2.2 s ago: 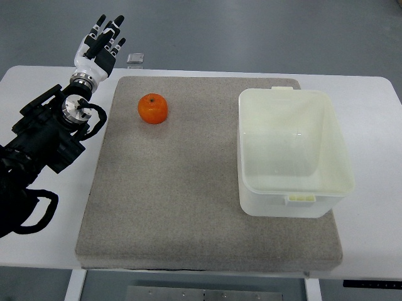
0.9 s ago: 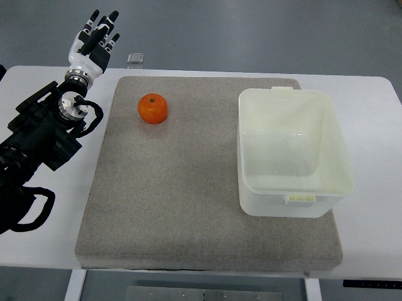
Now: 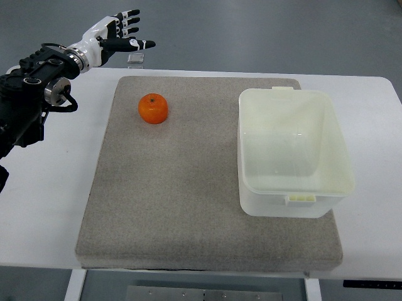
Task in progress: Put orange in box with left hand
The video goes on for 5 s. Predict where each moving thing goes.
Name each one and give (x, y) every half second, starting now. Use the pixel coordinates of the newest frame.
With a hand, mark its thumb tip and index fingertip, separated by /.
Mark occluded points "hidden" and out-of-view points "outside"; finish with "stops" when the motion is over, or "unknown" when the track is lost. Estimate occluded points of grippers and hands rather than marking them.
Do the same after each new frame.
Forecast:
orange: (153, 108) (153, 108) (153, 108) (153, 108) (153, 108) (153, 108) (153, 108) (152, 111) (151, 112) (152, 95) (164, 86)
black and white robot hand: (155, 44)/(139, 11) (137, 75)/(149, 34) (138, 112)/(171, 78) (137, 115)/(168, 85) (142, 119)/(172, 91) (144, 124)/(175, 97) (144, 128)/(176, 98) (145, 132)/(174, 105) (150, 130)/(170, 112) (155, 112)/(170, 95) (167, 104)/(183, 86)

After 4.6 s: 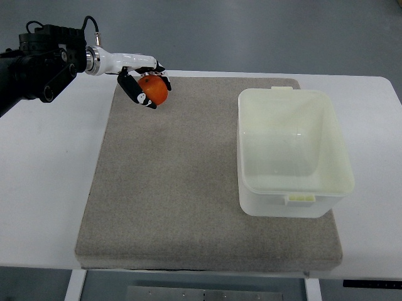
orange: (152, 90) (167, 85) (182, 79) (204, 80) (250, 103) (286, 127) (281, 156) (275, 150) (268, 134) (295, 135) (295, 135)
black and white robot hand: (156, 108)/(170, 90) (170, 104)/(186, 85) (183, 99)/(203, 80) (203, 102)/(226, 83) (243, 127)/(275, 111) (274, 153)/(312, 140) (269, 180)/(305, 169) (270, 179)/(320, 162) (256, 161)/(320, 131) (217, 96)/(261, 56) (181, 76)/(203, 36)

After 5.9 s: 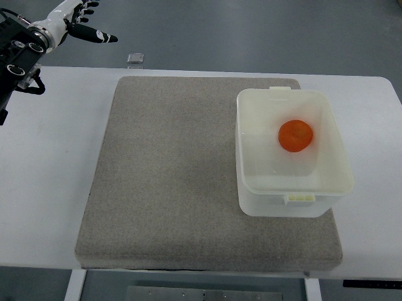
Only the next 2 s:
black and white robot hand: (117, 40)/(99, 0) (117, 21)/(90, 0) (98, 22)/(71, 7) (95, 20)/(75, 15) (100, 29)/(80, 21)

